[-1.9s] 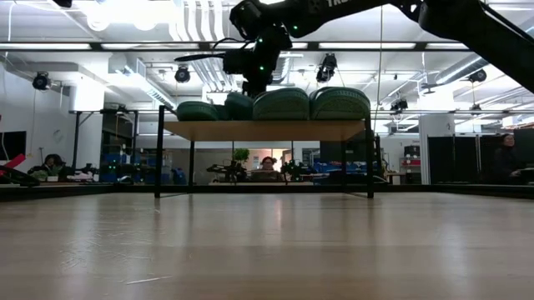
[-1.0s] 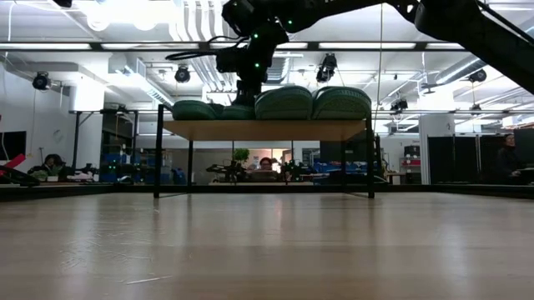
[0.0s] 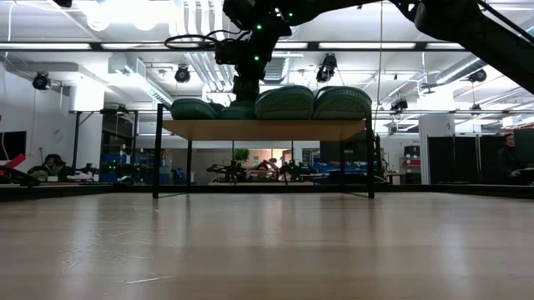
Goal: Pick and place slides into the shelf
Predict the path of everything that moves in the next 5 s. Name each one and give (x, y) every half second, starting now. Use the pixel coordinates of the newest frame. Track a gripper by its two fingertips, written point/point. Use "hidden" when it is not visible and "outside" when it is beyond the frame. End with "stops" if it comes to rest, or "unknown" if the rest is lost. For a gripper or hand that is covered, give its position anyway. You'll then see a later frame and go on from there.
robot's right gripper: (238, 98)/(238, 96) (238, 99)/(239, 96) (238, 99)/(238, 95) (226, 58)/(227, 58) (238, 71)/(239, 71) (249, 69)/(250, 69) (252, 94)/(253, 95) (253, 107)/(253, 107) (253, 112)/(254, 112) stops

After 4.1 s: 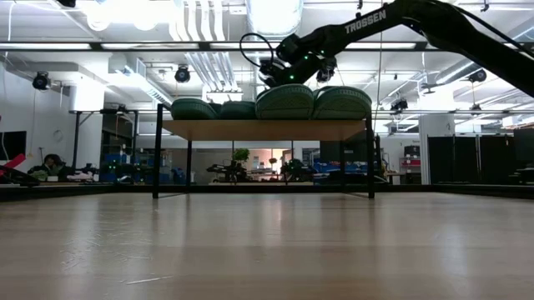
robot's left gripper: outside outside outside outside outside outside outside outside outside outside (138, 32)/(137, 31)
robot's right gripper: (254, 113)/(255, 113) (255, 111)/(255, 112) (257, 109)/(257, 110) (253, 66)/(253, 68) (258, 36)/(258, 37) (299, 24)/(299, 24) (348, 43)/(347, 43) (413, 36)/(412, 37) (425, 61)/(425, 61) (420, 72)/(419, 73) (419, 71)/(419, 72)

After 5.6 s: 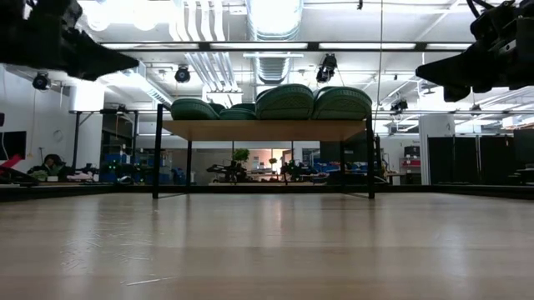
robot's left gripper: (140, 70)/(140, 70) (135, 92)/(134, 92) stops
robot's right gripper: (416, 72)/(416, 73) (416, 74)/(416, 75) (416, 80)/(415, 80) (414, 88)/(414, 89) stops

